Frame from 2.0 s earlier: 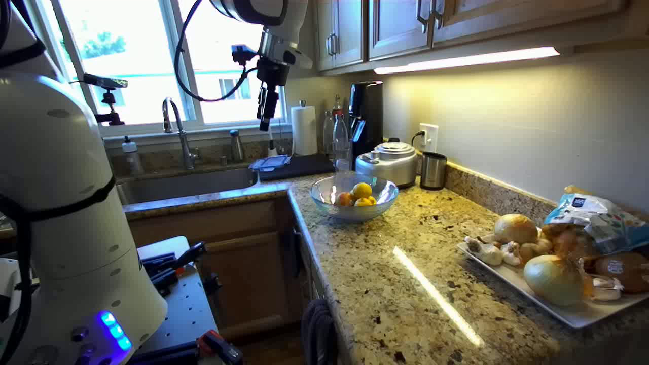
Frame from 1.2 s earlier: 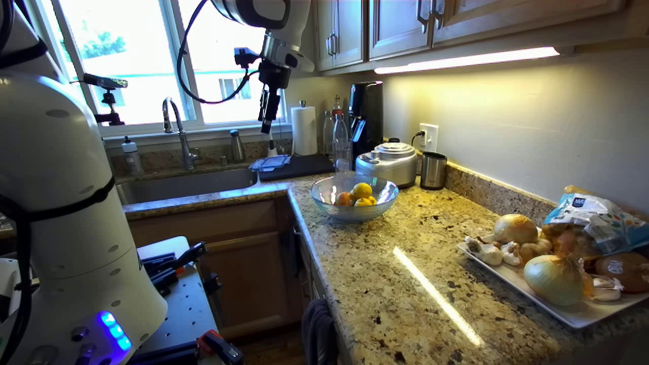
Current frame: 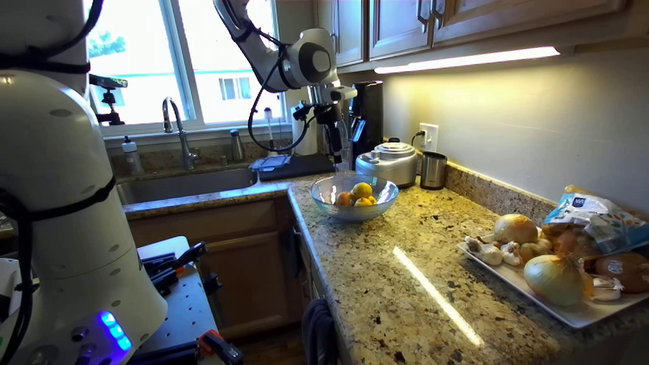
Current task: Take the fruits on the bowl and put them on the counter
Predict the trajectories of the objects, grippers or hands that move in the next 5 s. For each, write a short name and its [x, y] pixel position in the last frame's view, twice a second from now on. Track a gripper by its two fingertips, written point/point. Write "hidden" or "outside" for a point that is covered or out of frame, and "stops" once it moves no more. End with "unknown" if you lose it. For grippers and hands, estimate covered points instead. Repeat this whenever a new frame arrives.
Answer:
small yellow lemon: [362, 192] [362, 192] [362, 192] [362, 192] [362, 192] [362, 192] [361, 191] [362, 187] [368, 179] [385, 172] [394, 188]
gripper: [339, 162]/[334, 154] [340, 162]/[335, 155] [343, 171]/[338, 164] [357, 183]/[347, 176] [367, 187]/[352, 182] [372, 193]/[355, 188] [372, 195]/[359, 191] [369, 193]/[360, 190] [376, 180]/[367, 178] [396, 174]/[387, 172] [406, 191]/[398, 189]

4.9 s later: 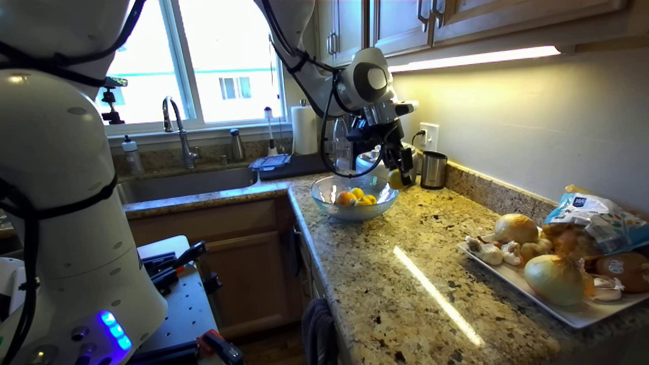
small yellow lemon: [396, 179] [387, 212] [384, 230] [381, 246] stops
gripper: [407, 183]/[398, 181] [396, 217]/[389, 213] [381, 243]/[377, 236] [386, 249]/[382, 240] [396, 234]/[390, 222] [406, 193]/[397, 186] [393, 171]/[383, 165] [372, 169]/[362, 163] [367, 178]/[352, 173] [371, 188]/[351, 185] [370, 193]/[348, 192]

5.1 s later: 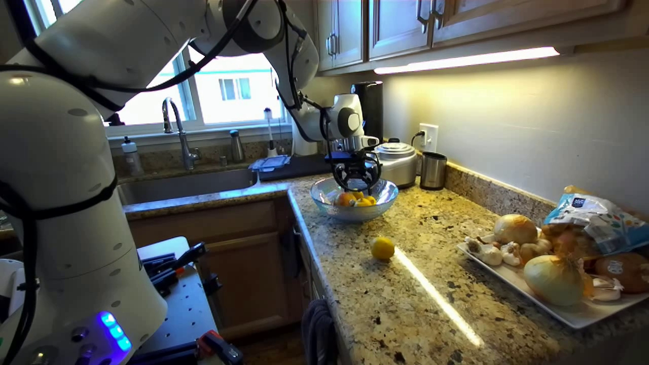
oval yellow lemon: [356, 196] [356, 196] [357, 194] [362, 188] [374, 173] [384, 169] [391, 191] [398, 212] [396, 237] [396, 241] [396, 243]
gripper: [369, 193]/[348, 192] [364, 196]/[345, 195] [361, 198]/[348, 197] [369, 190]/[356, 189] [382, 170]/[368, 170] [395, 164]/[382, 165] [405, 182]/[392, 182] [407, 213]/[397, 212] [403, 242]/[396, 236] stops

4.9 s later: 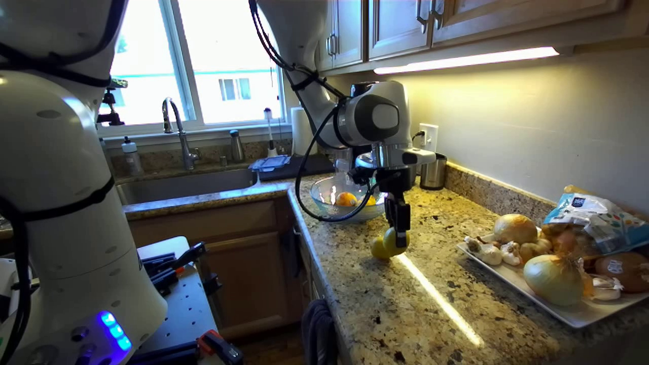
oval yellow lemon: [396, 241] [402, 251] [410, 264] [431, 268] [444, 280] stops
gripper: [402, 246]/[396, 239] [408, 255]/[402, 247] [416, 270]/[410, 260] [425, 270]/[414, 255] [434, 252]/[420, 236] [423, 216]/[407, 206] [401, 196]/[383, 189] [382, 182]/[362, 178] [367, 182]/[343, 180] [376, 192]/[349, 194] [376, 200]/[350, 204]

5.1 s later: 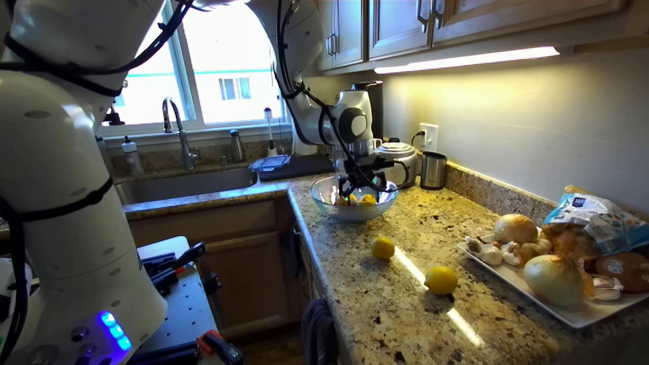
round yellow lemon: [363, 206] [365, 207] [369, 205] [372, 203] [374, 189] [380, 173] [401, 187] [412, 216] [415, 251] [414, 263] [412, 265]
gripper: [376, 201]/[350, 206] [374, 208]/[356, 212] [374, 208]/[358, 212] [380, 206]/[362, 209] [384, 189]/[365, 191] [390, 172]/[370, 173] [412, 183]/[391, 183] [421, 224]/[404, 219] [419, 259]/[407, 249] [413, 274]/[403, 263] [415, 269]/[402, 255]

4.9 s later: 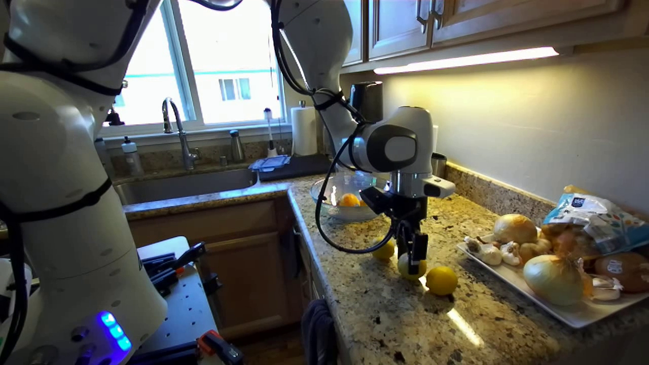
gripper: [413, 272]/[403, 260] [418, 250]/[402, 236] [411, 213]/[393, 204] [387, 181]/[371, 177] [366, 175]/[357, 171] [362, 182]/[353, 178] [362, 185]/[354, 179] [366, 197]/[356, 187] [370, 205]/[360, 194] [370, 209]/[360, 200] [369, 208]/[362, 201]

